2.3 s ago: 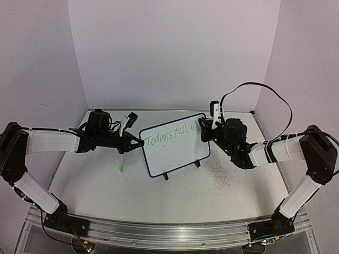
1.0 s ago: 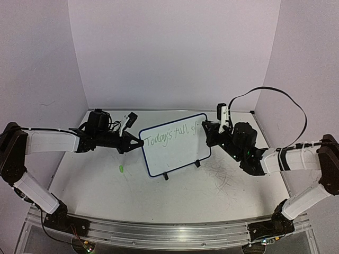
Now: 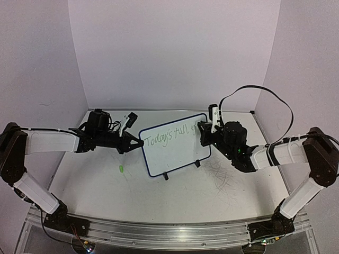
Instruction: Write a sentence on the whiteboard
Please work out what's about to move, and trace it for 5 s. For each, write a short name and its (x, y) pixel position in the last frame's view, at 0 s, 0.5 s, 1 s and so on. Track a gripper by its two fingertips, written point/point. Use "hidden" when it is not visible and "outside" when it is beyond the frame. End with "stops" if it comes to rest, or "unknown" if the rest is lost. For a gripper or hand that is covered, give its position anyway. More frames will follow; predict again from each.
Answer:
green marker: (201, 126) (201, 127) (219, 118) (186, 142) (169, 154) (166, 153) (162, 154) (160, 153) (159, 153) (161, 160) (161, 159)
right gripper: (197, 124)/(200, 122) (196, 125)/(199, 123) (215, 114)/(218, 111) (182, 141)/(184, 137) (164, 154)/(166, 150) (161, 154)/(163, 150) (157, 154)/(159, 151) (155, 153)/(157, 149) (155, 153)/(157, 149) (156, 160)/(158, 156) (156, 159)/(158, 155)

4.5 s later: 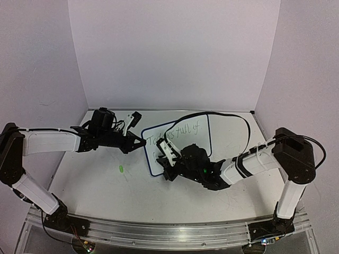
green marker: (161, 160) (161, 159) (161, 158) (162, 157) (163, 158) (163, 158) (163, 158) (164, 156) (166, 153) stops
right gripper: (156, 160)/(158, 157) (156, 159)/(158, 155) (156, 157)/(158, 153) (157, 156)/(159, 152) (159, 157)/(161, 153) (159, 157)/(161, 153) (159, 157)/(161, 153) (160, 155)/(162, 151) stops

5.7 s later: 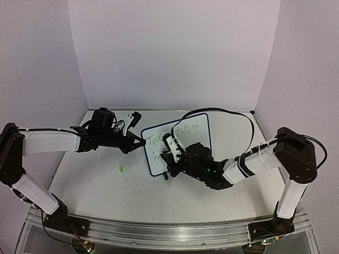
right gripper: (160, 155)/(162, 152) (162, 156)/(164, 153) (163, 156)/(165, 152) (163, 156)/(165, 152) (162, 154)/(164, 151) (161, 152)/(163, 148) (163, 150)/(165, 146) (163, 149)/(166, 146) (163, 151)/(165, 147) (163, 154)/(165, 151) (164, 158)/(166, 155)

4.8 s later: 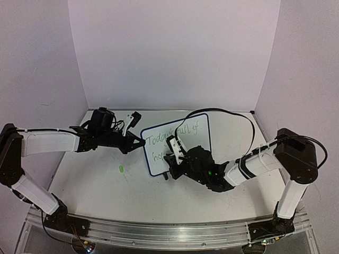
right gripper: (164, 158)/(166, 155) (165, 158)/(167, 155) (163, 154)/(166, 151) (163, 152)/(165, 148) (164, 151)/(166, 148) (165, 152)/(167, 149) (165, 154)/(167, 151) (164, 154)/(166, 151) (168, 154)/(170, 150) stops

